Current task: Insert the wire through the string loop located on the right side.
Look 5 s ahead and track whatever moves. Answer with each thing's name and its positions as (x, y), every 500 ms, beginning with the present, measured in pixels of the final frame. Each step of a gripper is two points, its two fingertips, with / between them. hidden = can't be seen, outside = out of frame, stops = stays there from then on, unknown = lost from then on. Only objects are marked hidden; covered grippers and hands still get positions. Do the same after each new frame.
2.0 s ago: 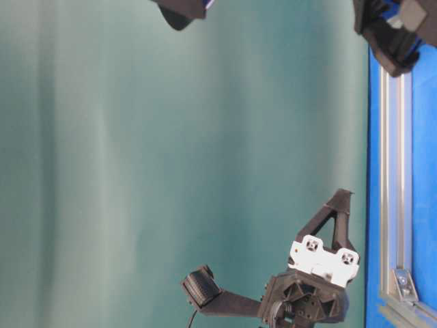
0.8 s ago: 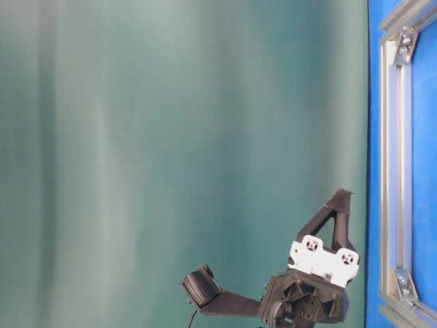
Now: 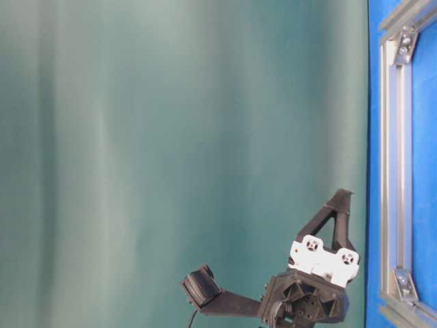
left gripper: (346, 191)/(344, 190) (346, 191)/(344, 190) (346, 191)/(344, 190) (346, 191)/(344, 190) (346, 191)/(344, 190) (346, 191)/(344, 190) (348, 189)/(346, 188) (383, 186)/(380, 185) (425, 184)/(421, 182) (428, 127)/(423, 126) (424, 85)/(420, 84)

